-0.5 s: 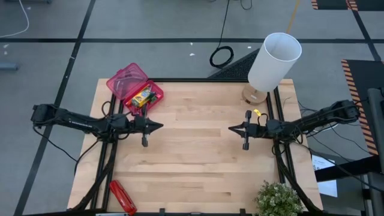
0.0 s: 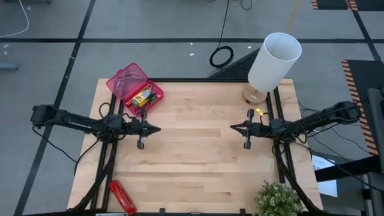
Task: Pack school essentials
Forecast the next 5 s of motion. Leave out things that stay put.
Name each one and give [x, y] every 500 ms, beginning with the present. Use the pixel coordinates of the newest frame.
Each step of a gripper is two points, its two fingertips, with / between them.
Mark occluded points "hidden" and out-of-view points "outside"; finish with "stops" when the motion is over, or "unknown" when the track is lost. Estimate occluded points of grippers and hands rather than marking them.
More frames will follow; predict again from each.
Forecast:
robot's left gripper: [161, 130]/[161, 130] [158, 129]/[158, 129] [156, 129]/[156, 129] [154, 130]/[154, 130] stops
robot's right gripper: [231, 127]/[231, 127] [233, 127]/[233, 127] [237, 128]/[237, 128] [241, 128]/[241, 128] [242, 131]/[242, 131] [241, 128]/[241, 128] stops

